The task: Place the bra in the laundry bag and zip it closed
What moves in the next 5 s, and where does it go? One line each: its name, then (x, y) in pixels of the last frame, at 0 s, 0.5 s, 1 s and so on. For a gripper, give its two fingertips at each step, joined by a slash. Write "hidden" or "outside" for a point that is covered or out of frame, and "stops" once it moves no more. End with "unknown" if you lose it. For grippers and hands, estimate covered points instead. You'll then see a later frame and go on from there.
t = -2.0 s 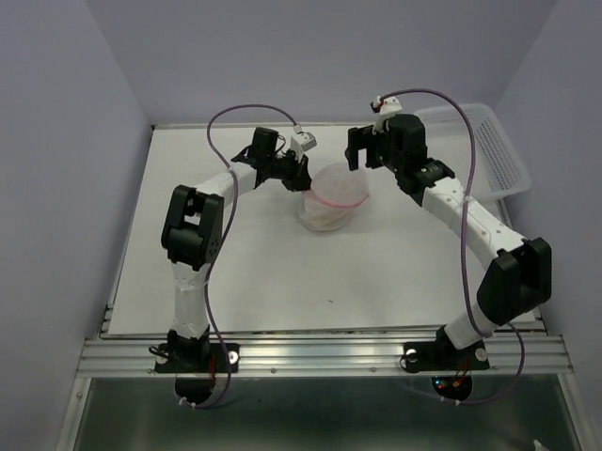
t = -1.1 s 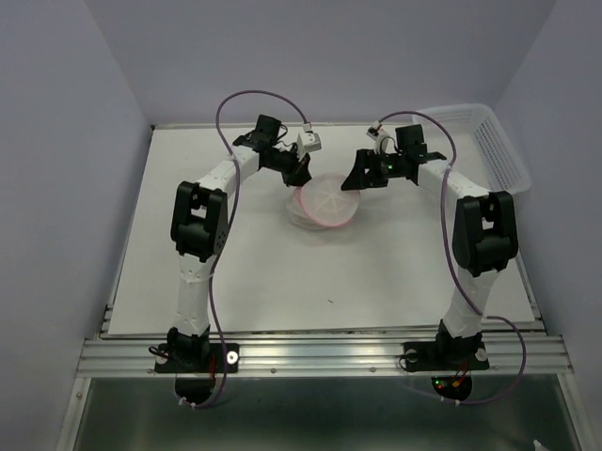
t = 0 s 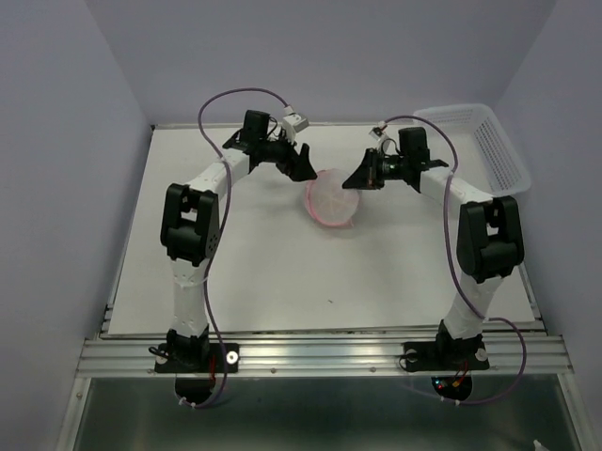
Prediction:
white mesh laundry bag with pink zipper: (332, 198) (342, 184) (352, 178) (356, 179) (357, 180) (360, 181) (360, 179) (355, 190) (348, 191) (344, 200) (344, 205)
robot's left gripper: (305, 163)/(318, 176) (298, 157)/(320, 166) (329, 195)/(350, 203) (339, 192)/(357, 197) (347, 194)/(357, 197) (351, 193)/(358, 195) (353, 194)/(353, 194) (339, 195)/(339, 195) (332, 200)/(332, 200) (333, 201)/(333, 201) (338, 206)/(338, 206)
robot's right gripper: (343, 186)/(343, 186) (357, 168)/(357, 168) (367, 160)/(367, 160) (368, 164)/(368, 164) (370, 166)/(370, 166) (372, 166)/(372, 166) (373, 165)/(373, 165) (377, 172)/(377, 172) (366, 159)/(378, 163) (350, 202)/(360, 171) (351, 213)/(352, 183)

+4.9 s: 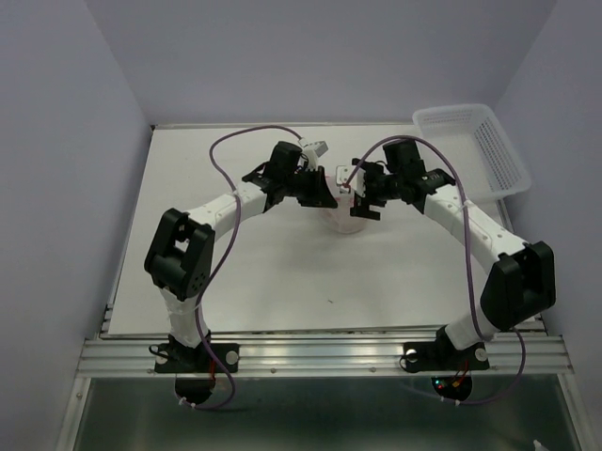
white mesh laundry bag with pink zipper: (344, 204) (345, 210) (344, 216) (344, 218) (343, 220) (341, 221) (341, 223) (341, 227) (336, 232) stops
robot's left gripper: (337, 205)/(337, 205) (343, 211)/(343, 211) (341, 209)/(345, 209) (345, 208)/(352, 209) (340, 217)/(350, 218) (340, 210)/(348, 211) (344, 210)/(344, 210) (329, 216)/(329, 216) (312, 221)/(312, 221) (314, 213)/(314, 213) (325, 216)/(325, 216)
robot's right gripper: (352, 211)/(353, 181) (345, 210)/(344, 197) (344, 205)/(344, 203) (346, 206)/(345, 204) (344, 204)/(344, 202) (343, 205)/(343, 203) (344, 204)/(344, 202) (345, 209)/(345, 207) (348, 215)/(347, 213) (348, 214)/(349, 181) (327, 231)/(323, 205)

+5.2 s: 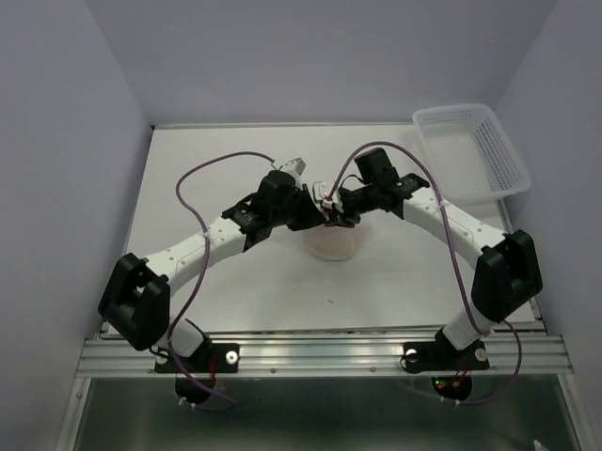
white mesh laundry bag with pink zipper: (335, 235) (342, 241) (347, 241) (349, 239) (350, 234) (351, 231) (347, 231) (339, 230) (335, 232) (329, 240) (324, 244)
robot's right gripper: (323, 226)/(321, 215) (324, 217)/(324, 217) (330, 216)/(330, 216) (332, 213)/(332, 213) (337, 204)/(337, 204) (341, 203)/(341, 203) (343, 204)/(343, 203) (338, 212)/(337, 182) (324, 215)/(323, 194) (323, 208)/(323, 208) (325, 214)/(325, 214)

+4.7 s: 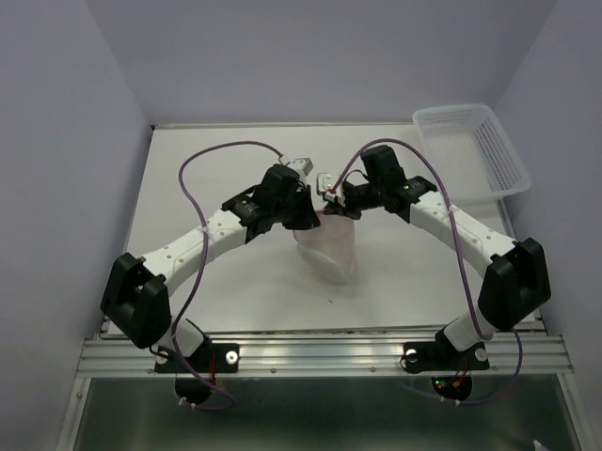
white mesh laundry bag with pink zipper: (326, 244) (323, 244) (346, 224) (348, 221) (336, 220) (331, 212) (330, 212) (344, 221) (350, 225) (352, 232) (362, 256)
robot's left gripper: (317, 222)/(317, 222) (312, 222)/(312, 222) (303, 220)/(303, 220) (264, 258)/(264, 258) (271, 216)/(278, 214) (268, 224)/(291, 215) (213, 224)/(236, 205) (207, 234)/(233, 216) (211, 233)/(235, 216) (216, 230)/(241, 214) (217, 229)/(242, 213)
robot's right gripper: (323, 211)/(323, 211) (323, 211)/(323, 211) (323, 206)/(323, 206) (355, 185)/(355, 185) (341, 238)/(333, 204) (316, 173)/(337, 149) (288, 203)/(312, 185) (296, 188)/(296, 188) (286, 177)/(312, 156) (335, 205)/(359, 185) (339, 235)/(339, 234)

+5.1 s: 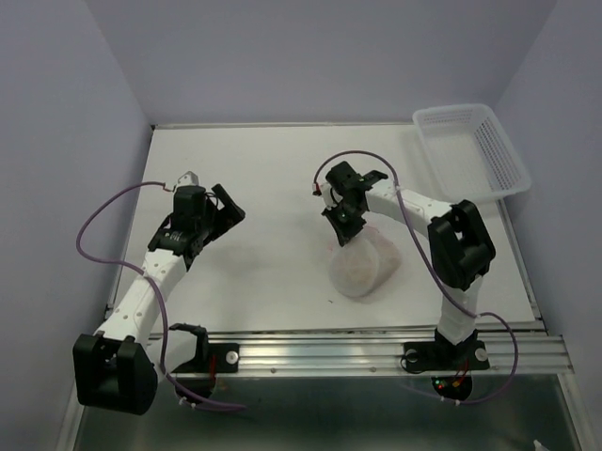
white mesh laundry bag with pink zipper: (364, 261) (318, 228) (329, 249) (340, 253) (339, 250) (339, 251) (339, 268) (339, 269) (340, 271) (341, 268) (328, 248)
robot's left gripper: (218, 229)/(242, 212) (223, 230)/(247, 214) (223, 230)/(247, 214) (228, 228)/(251, 212) (232, 239)/(254, 223) (231, 237)/(253, 222) (232, 242)/(254, 227) (232, 244)/(254, 229) (231, 244)/(254, 228) (234, 243)/(256, 228) (241, 234)/(262, 221)
robot's right gripper: (340, 244)/(340, 244) (298, 210)/(298, 210) (326, 274)/(335, 253) (334, 259)/(354, 236) (322, 194)/(352, 184) (336, 202)/(358, 193) (325, 230)/(340, 223) (316, 209)/(328, 198) (306, 243)/(315, 229) (320, 253)/(320, 253) (307, 212)/(307, 212)

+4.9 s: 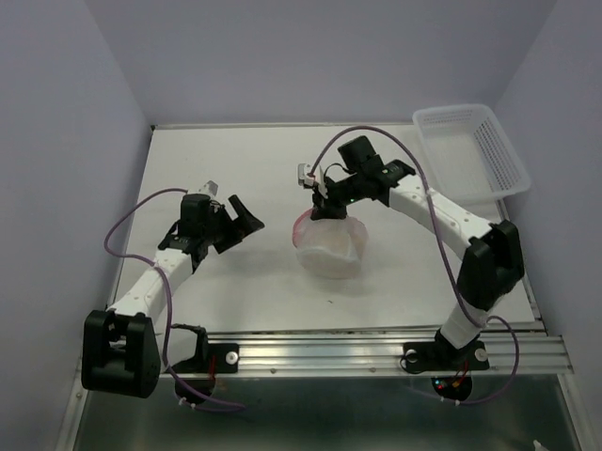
white mesh laundry bag with pink zipper: (330, 243) (318, 265) (312, 252) (307, 240) (308, 238) (306, 238) (302, 242) (306, 245) (312, 240) (287, 229) (278, 223)
robot's left gripper: (241, 237)/(262, 224) (252, 223)/(269, 216) (271, 232)/(281, 230) (270, 221)/(277, 219) (279, 217)/(285, 217) (284, 214)/(284, 214) (274, 218)/(274, 218) (276, 223)/(276, 223) (279, 223)/(279, 223) (256, 222)/(256, 222) (274, 213)/(274, 213)
robot's right gripper: (309, 218)/(309, 218) (304, 232)/(305, 231) (302, 205)/(302, 205) (299, 208)/(299, 208) (298, 208)/(298, 207) (296, 207)/(297, 207) (300, 209)/(300, 209) (305, 210)/(305, 210) (325, 202)/(325, 202) (325, 198)/(339, 175) (303, 204)/(309, 173)

